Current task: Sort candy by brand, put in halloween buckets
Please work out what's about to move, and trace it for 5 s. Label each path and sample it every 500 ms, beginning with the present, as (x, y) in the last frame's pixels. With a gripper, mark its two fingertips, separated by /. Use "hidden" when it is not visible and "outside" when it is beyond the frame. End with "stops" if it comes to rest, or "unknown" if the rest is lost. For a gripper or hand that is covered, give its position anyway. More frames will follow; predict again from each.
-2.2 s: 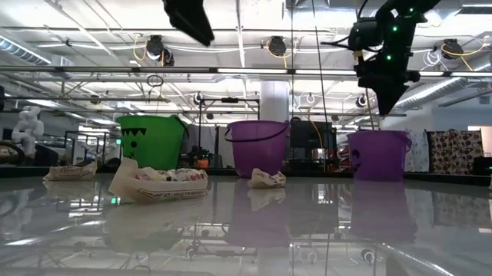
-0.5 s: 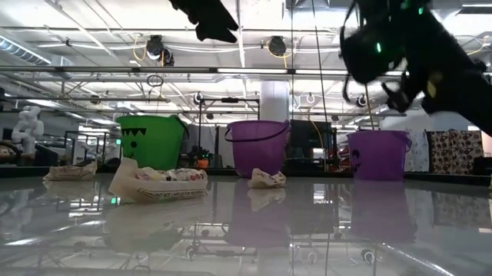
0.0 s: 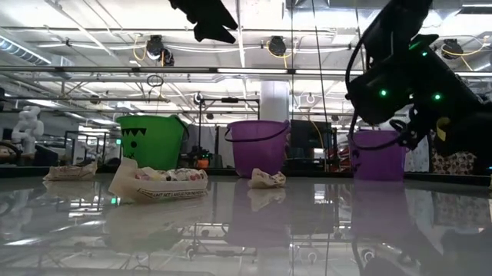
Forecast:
cream candy packet: hidden hidden (481, 159) (405, 120) (380, 114) (374, 123) hidden hidden hidden hidden hidden
robot's left gripper: (234, 40)/(235, 27) (232, 42)/(234, 29) (232, 42)/(234, 28) (233, 40)/(235, 25) (203, 25)/(204, 8) outside outside (140, 50)/(142, 32) (89, 100)/(92, 85) (52, 109)/(58, 99) (58, 109)/(62, 101)
robot's right gripper: outside outside outside (383, 99)/(383, 99) (382, 114)/(383, 114) (377, 117)/(378, 116) (353, 112)/(356, 114) (256, 50)/(256, 55) (141, 76)/(144, 80) (69, 118)/(82, 130) (83, 169)/(101, 174)

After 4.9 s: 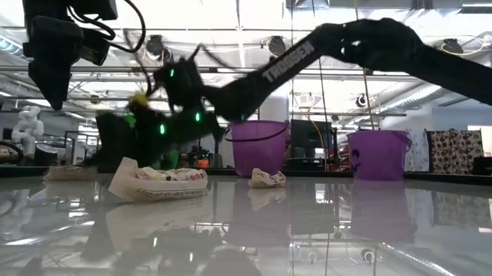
cream candy packet: (71, 172) (64, 172) (58, 172) (81, 173) stops
robot's left gripper: (57, 109)/(62, 101) (57, 109)/(62, 101) (60, 110)/(65, 101) (55, 124)/(59, 117) (73, 130)/(77, 123) (70, 130)/(74, 121) (67, 130)/(74, 119) (78, 129)/(83, 121) (83, 128)/(87, 121) stops
robot's right gripper: (83, 161)/(101, 167) (84, 166)/(92, 169) (88, 164)/(89, 164) (96, 149)/(96, 149) (100, 130)/(103, 133) (89, 144)/(102, 144) (106, 199)/(117, 199) (108, 176)/(109, 176) (110, 141)/(124, 149) (95, 135)/(113, 146) (96, 187)/(106, 191)

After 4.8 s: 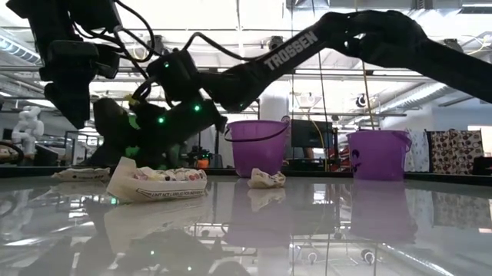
cream candy packet: (81, 174) (78, 173) (189, 126) (295, 108) (365, 110) (377, 124) hidden hidden hidden hidden hidden
cream candy packet: (158, 183) (158, 183) (158, 183) (158, 183) (158, 183) (158, 183) (158, 183) (158, 183) (161, 184) (163, 184) (174, 183)
robot's left gripper: (81, 129)/(87, 120) (83, 128)/(88, 120) (118, 84)/(123, 70) (145, 79)/(151, 64) (172, 76)/(179, 60) (182, 88)/(194, 70) (180, 89)/(194, 71) (159, 101)/(169, 87) (149, 114)/(154, 102) (150, 114)/(154, 103) (157, 110)/(163, 99)
robot's right gripper: (88, 176)/(108, 186) (98, 174)/(98, 174) (184, 122)/(184, 122) (308, 72)/(308, 72) (374, 113)/(374, 113) (373, 121)/(377, 119) (328, 98)/(332, 104) (275, 44)/(265, 56) (210, 118)/(197, 126) (156, 173)/(150, 176) (204, 152)/(190, 154)

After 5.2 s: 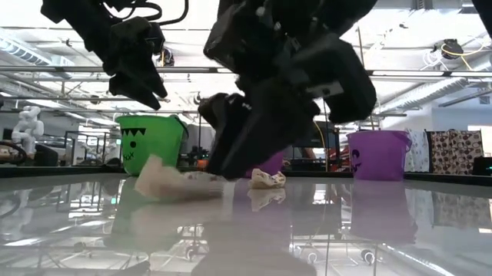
cream candy packet: (178, 182) (173, 182) (171, 182) (214, 162) (318, 111) (361, 120) hidden hidden hidden hidden hidden
robot's left gripper: (160, 108)/(166, 96) (160, 108)/(166, 96) (160, 108)/(166, 96) (160, 108)/(166, 97) (160, 108)/(167, 97) (160, 108)/(167, 97) (160, 109)/(166, 97) (160, 109)/(166, 98) (156, 115)/(162, 106) (155, 132)/(161, 125) (169, 133)/(176, 124)
robot's right gripper: (224, 174)/(207, 174) (216, 180)/(203, 177) (215, 193)/(207, 191) (234, 146)/(234, 146) (342, 103)/(342, 103) (375, 116)/(375, 116) (381, 121)/(384, 119) (314, 100)/(318, 106) (281, 114)/(274, 116) (273, 171)/(268, 172) (281, 183)/(277, 183)

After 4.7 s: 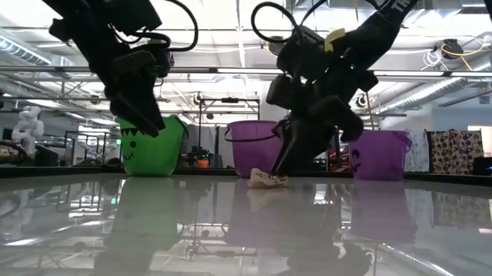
cream candy packet: (268, 179) (270, 175) (318, 119) (364, 111) hidden hidden hidden hidden hidden hidden hidden
robot's left gripper: (156, 136)/(161, 129) (169, 136)/(175, 127) (170, 136)/(176, 126) (170, 135)/(177, 126) (169, 136)/(177, 126) (170, 136)/(177, 126) (170, 135)/(178, 126) (175, 132)/(180, 124) stops
robot's right gripper: (277, 176)/(272, 176) (286, 184)/(286, 184) (325, 114)/(325, 114) (388, 102)/(388, 102) (387, 108)/(388, 107) (368, 112)/(374, 114) (435, 76)/(443, 81) outside outside outside outside

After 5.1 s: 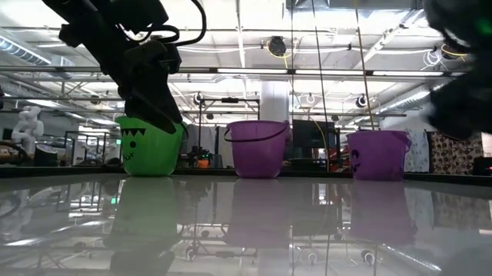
cream candy packet: hidden (357, 133) (364, 107) (371, 128) hidden hidden hidden hidden hidden hidden hidden
robot's left gripper: (175, 132)/(181, 121) (175, 132)/(180, 120) (170, 131)/(177, 113) (182, 104)/(190, 82) (160, 94)/(167, 73) (101, 130)/(106, 121) (104, 115)/(94, 109) (108, 96)/(93, 81) (105, 98)/(91, 82) (107, 97)/(93, 82) (108, 99)/(97, 84)
robot's right gripper: outside (340, 127)/(340, 127) (348, 103)/(348, 103) (357, 125)/(357, 125) (361, 125)/(364, 124) (289, 90)/(292, 92) (153, 37)/(157, 44) (25, 107)/(39, 114) outside outside outside

